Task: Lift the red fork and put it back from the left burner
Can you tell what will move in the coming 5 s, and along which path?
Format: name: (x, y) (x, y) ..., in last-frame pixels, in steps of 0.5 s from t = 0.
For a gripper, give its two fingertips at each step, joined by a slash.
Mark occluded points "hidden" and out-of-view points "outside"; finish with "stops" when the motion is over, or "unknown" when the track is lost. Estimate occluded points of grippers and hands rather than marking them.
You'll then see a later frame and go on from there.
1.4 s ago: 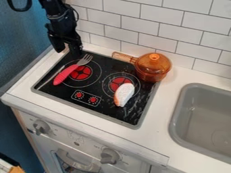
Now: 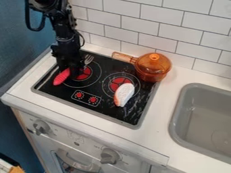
red-handled fork: (73, 70) (65, 68) (73, 62) (110, 78) (142, 95) (155, 112) (145, 104) (133, 90) (121, 79) (107, 73) (97, 70)
toy salmon sushi: (124, 95) (124, 95) (124, 95) (124, 95) (124, 95) (124, 95) (119, 88) (112, 81) (105, 77) (99, 77) (95, 79)
black robot gripper: (64, 72)/(75, 76) (60, 69)/(71, 73) (67, 64)/(80, 65) (102, 82)/(118, 80) (136, 102)/(152, 98) (150, 121)/(165, 118) (141, 113)/(155, 109) (129, 98)/(143, 94) (117, 87)/(130, 82) (104, 80)/(116, 75) (94, 77)/(106, 71)

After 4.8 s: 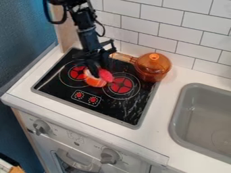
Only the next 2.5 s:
red-handled fork: (99, 70) (96, 69) (94, 59) (82, 55) (78, 60) (77, 61)
black robot gripper: (96, 76)/(107, 71) (92, 75)/(104, 70) (90, 64)/(101, 59) (78, 61)/(88, 57) (72, 68)/(88, 63) (70, 66)/(90, 60)

